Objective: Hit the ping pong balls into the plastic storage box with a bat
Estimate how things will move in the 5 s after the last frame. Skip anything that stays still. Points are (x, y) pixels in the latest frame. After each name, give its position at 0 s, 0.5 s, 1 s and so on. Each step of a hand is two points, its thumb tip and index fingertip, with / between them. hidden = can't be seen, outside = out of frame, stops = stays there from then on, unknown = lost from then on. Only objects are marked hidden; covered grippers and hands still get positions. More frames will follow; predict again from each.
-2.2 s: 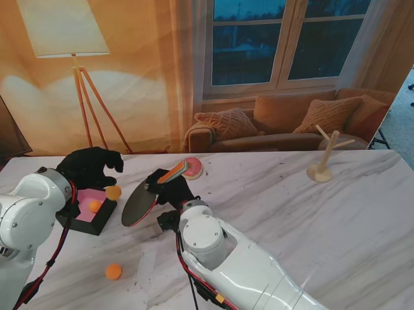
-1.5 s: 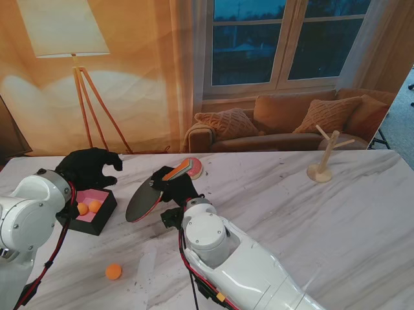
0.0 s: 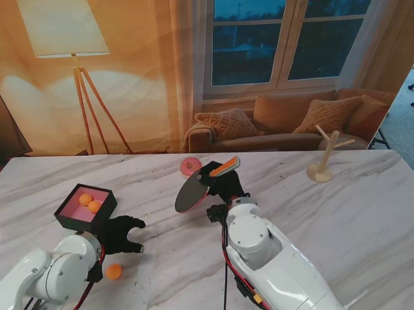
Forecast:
orange ping pong ball: (113, 271) (113, 271) hidden hidden hidden (112, 261) (107, 238) (102, 211) (103, 193) (105, 178) (103, 170)
black ping pong bat with orange handle: (200, 187) (202, 187) (201, 187) (202, 186) (200, 186) (194, 186) (182, 191) (170, 197) (166, 202) (166, 207) (167, 207)
left robot hand: (142, 249)/(144, 226) (136, 266)/(139, 243) (129, 277)/(134, 257) (123, 277)/(129, 262) (119, 275)/(125, 264) (115, 270)/(120, 262) (111, 246)/(117, 237) (107, 220)/(114, 209) (108, 202)/(115, 191) (110, 188)/(116, 179) (108, 180)/(113, 171)
right robot hand: (199, 178)/(203, 169) (201, 178)/(205, 169) (201, 177)/(205, 169) (202, 177)/(205, 168) (200, 177)/(204, 168) (194, 177)/(199, 169) (182, 182)/(186, 173) (170, 187)/(175, 178) (166, 193)/(171, 184) (164, 198)/(169, 189) (166, 198)/(171, 189)

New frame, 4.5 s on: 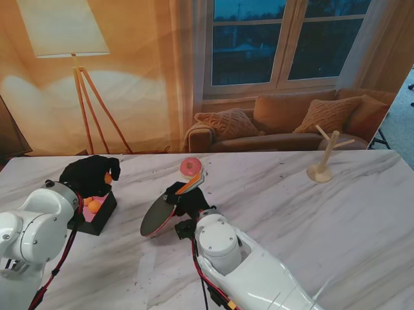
orange ping pong ball: (105, 178) (103, 170) (105, 165) (110, 168) (103, 190) (87, 214) hidden hidden (73, 218) stops
black ping pong bat with orange handle: (166, 207) (167, 207) (164, 206) (161, 204) (149, 199) (144, 195) (164, 197) (193, 197) (222, 197) (238, 198) (242, 199)
left robot hand: (110, 188)/(116, 179) (108, 180)/(113, 171) (110, 175)/(116, 166) (116, 177)/(121, 168) (121, 180)/(125, 170) (123, 180)/(125, 166) (131, 185)/(132, 168) (148, 192)/(146, 175) (164, 199)/(160, 181) (173, 200)/(169, 182) (176, 203)/(172, 186)
right robot hand: (164, 198)/(169, 189) (166, 198)/(171, 189) (163, 197)/(168, 188) (160, 195)/(165, 186) (149, 190)/(154, 180) (143, 186)/(148, 176) (163, 188)/(168, 178) (191, 188)/(195, 179) (219, 189)/(223, 179) (235, 190)/(238, 180) (242, 193)/(244, 178)

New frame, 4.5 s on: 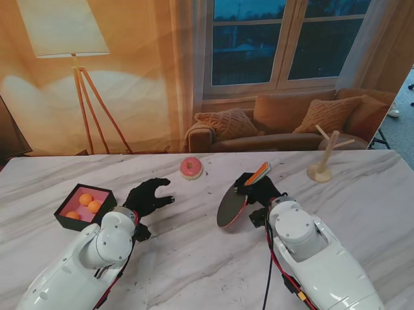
black ping pong bat with orange handle: (238, 198) (242, 199) (246, 200) (247, 201) (249, 202) (251, 204) (254, 210) (255, 212) stops
left robot hand: (173, 200)/(169, 182) (176, 203)/(172, 187) (178, 206)/(175, 191) (179, 207)/(175, 192) (178, 207)/(175, 192) (178, 207)/(174, 192) (178, 207)/(174, 192) (177, 207)/(173, 192) (176, 206)/(172, 191) (178, 203)/(174, 187) (181, 197)/(176, 177)
right robot hand: (235, 190)/(239, 180) (242, 193)/(244, 178) (249, 196)/(250, 177) (256, 191)/(256, 174) (265, 186)/(265, 175) (274, 182)/(275, 177) (277, 184)/(282, 181) (278, 191)/(285, 187) (279, 192)/(287, 187) (270, 186)/(275, 175) (249, 190)/(249, 171)

